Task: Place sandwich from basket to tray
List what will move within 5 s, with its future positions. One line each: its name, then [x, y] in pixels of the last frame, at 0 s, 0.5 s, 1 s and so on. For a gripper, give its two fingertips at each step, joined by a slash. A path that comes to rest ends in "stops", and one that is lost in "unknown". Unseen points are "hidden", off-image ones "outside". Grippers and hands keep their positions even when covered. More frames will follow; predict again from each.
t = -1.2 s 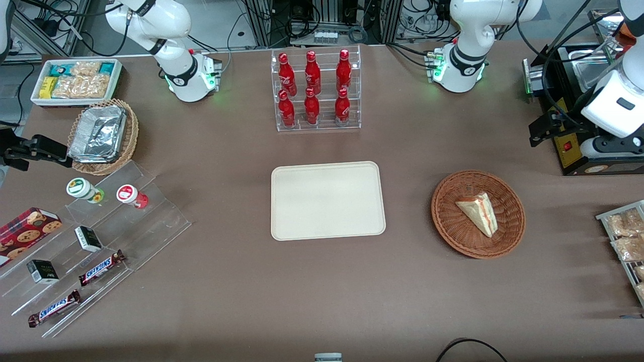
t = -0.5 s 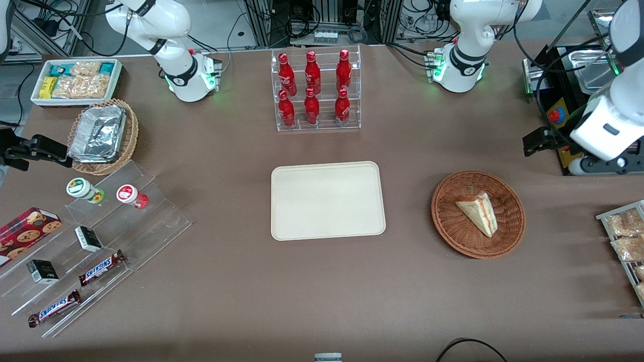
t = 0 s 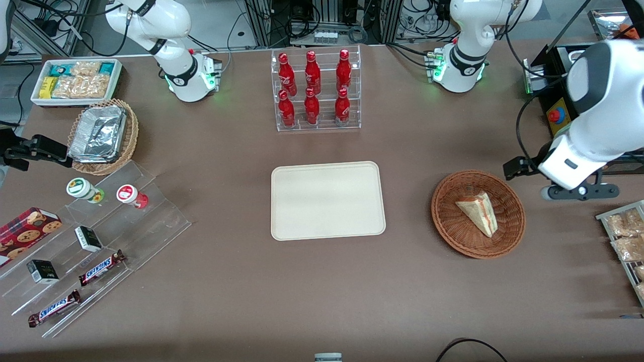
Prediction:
triangular sandwich: [479, 213] [479, 213] [479, 213] [479, 213] [479, 213] [482, 213] [474, 206] [435, 201] [382, 201] [346, 199] [327, 198]
gripper: [509, 177]/[546, 175] [495, 196]/[525, 188] [478, 202]/[503, 191] [473, 208]/[497, 196] [472, 209]/[490, 200] [478, 207]/[484, 204] [479, 194]/[483, 192] [427, 182]/[432, 181] [374, 177]/[379, 177] [331, 182]/[336, 182] [324, 184]/[329, 184]

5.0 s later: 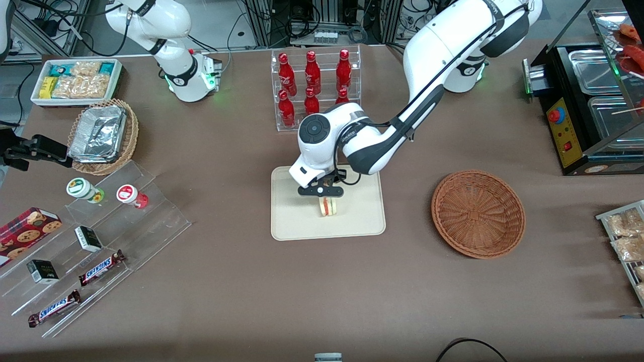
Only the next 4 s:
gripper: [324, 184]/[329, 184] [323, 184]/[333, 184] [322, 188]/[350, 186] [366, 183]/[399, 174] [426, 177]/[463, 168] [474, 164]/[514, 157] [511, 153]/[553, 148] [518, 134]/[559, 130] [524, 137]/[566, 133]

